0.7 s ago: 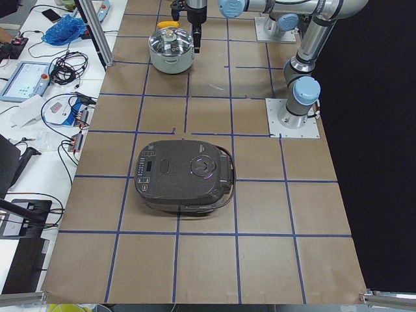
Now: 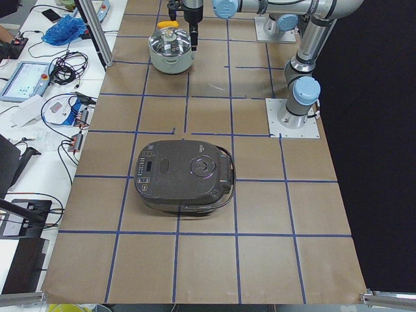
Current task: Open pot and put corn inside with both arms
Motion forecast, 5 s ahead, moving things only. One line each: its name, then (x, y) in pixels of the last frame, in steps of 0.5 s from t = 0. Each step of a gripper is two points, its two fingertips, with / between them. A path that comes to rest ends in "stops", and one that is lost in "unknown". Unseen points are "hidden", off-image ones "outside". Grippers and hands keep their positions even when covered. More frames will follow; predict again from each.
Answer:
glass pot lid: (170, 41) (170, 41) (170, 41) (170, 41) (168, 46) (164, 53) (161, 59) (160, 89) (160, 108) (161, 114) (161, 114)
yellow corn cob: (168, 25) (168, 25) (168, 25) (168, 25) (168, 27) (169, 31) (169, 34) hidden hidden (170, 51) (170, 51)
left gripper: (194, 51)/(194, 46) (182, 42)/(183, 37) (173, 36)/(174, 32) (170, 37)/(170, 34) (165, 43)/(166, 39) (161, 50)/(162, 46) (156, 57)/(158, 53) (154, 87)/(156, 84) (153, 107)/(155, 102) (154, 111)/(156, 106) (162, 96)/(163, 91)
right gripper: outside outside outside (167, 27)/(167, 23) (167, 30)/(167, 26) (167, 33)/(167, 29) (168, 37)/(168, 33) (169, 47)/(169, 43) (169, 46)/(170, 42) (173, 31)/(174, 27) outside

